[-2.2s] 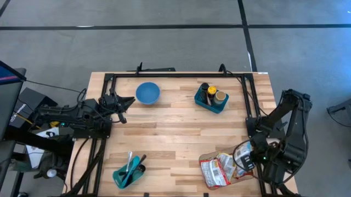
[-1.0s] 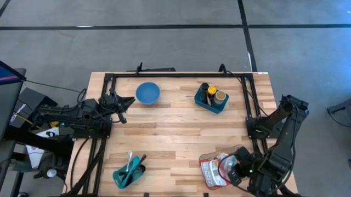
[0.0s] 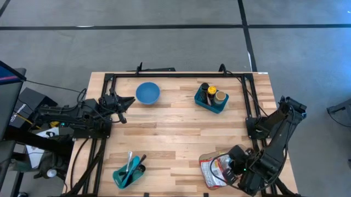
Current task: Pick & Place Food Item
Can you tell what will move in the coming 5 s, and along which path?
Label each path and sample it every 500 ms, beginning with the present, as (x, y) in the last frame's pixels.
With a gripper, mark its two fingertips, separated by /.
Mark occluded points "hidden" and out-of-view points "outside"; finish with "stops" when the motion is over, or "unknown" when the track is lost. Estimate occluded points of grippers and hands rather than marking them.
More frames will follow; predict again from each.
robot's right gripper: (229, 165)/(229, 165) (245, 161)/(245, 161) (249, 164)/(249, 164) (241, 163)/(241, 163) (231, 161)/(231, 161) (232, 165)/(232, 165) (240, 166)/(240, 166) (244, 169)/(244, 169) (242, 167)/(245, 166) (244, 167)/(249, 166) (249, 170)/(253, 169)

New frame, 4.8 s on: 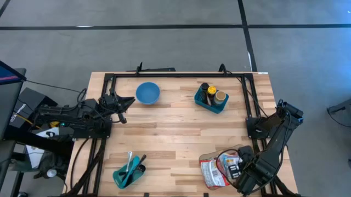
robot's right gripper: (246, 168)/(251, 167) (247, 170)/(251, 169) (237, 164)/(238, 164) (211, 162)/(211, 162) (181, 156)/(181, 156) (168, 141)/(168, 141) (162, 129)/(162, 129) (160, 132)/(160, 132) (153, 126)/(153, 126) (152, 115)/(152, 115) (152, 118)/(152, 118)

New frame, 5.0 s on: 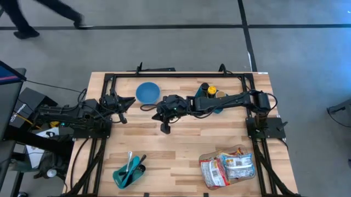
robot's left gripper: (135, 98)/(136, 99) (135, 98)/(136, 99) (135, 98)/(136, 99) (135, 98)/(136, 99) (135, 98)/(136, 99) (135, 98)/(136, 99) (135, 98)/(136, 99) (134, 94)/(134, 95) (130, 90)/(131, 91) (130, 92)/(131, 94) (123, 92)/(124, 93)
robot's right gripper: (152, 118)/(152, 118) (158, 120)/(158, 120) (166, 114)/(166, 114) (171, 113)/(171, 113) (179, 97)/(179, 97) (202, 84)/(202, 84) (213, 88)/(213, 88) (223, 89)/(223, 89) (230, 91)/(230, 91) (236, 91)/(236, 91) (231, 91)/(231, 91)

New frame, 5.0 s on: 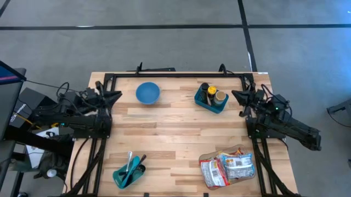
robot's left gripper: (123, 92)/(124, 93) (116, 91)/(116, 92) (121, 96)/(122, 97) (129, 101)/(130, 103) (134, 105)/(134, 106) (137, 110)/(137, 112) (138, 112)/(138, 114) stops
robot's right gripper: (231, 91)/(231, 91) (231, 91)/(231, 91) (231, 91)/(231, 91) (229, 93)/(229, 93) (226, 95)/(226, 95) (223, 99)/(223, 99) stops

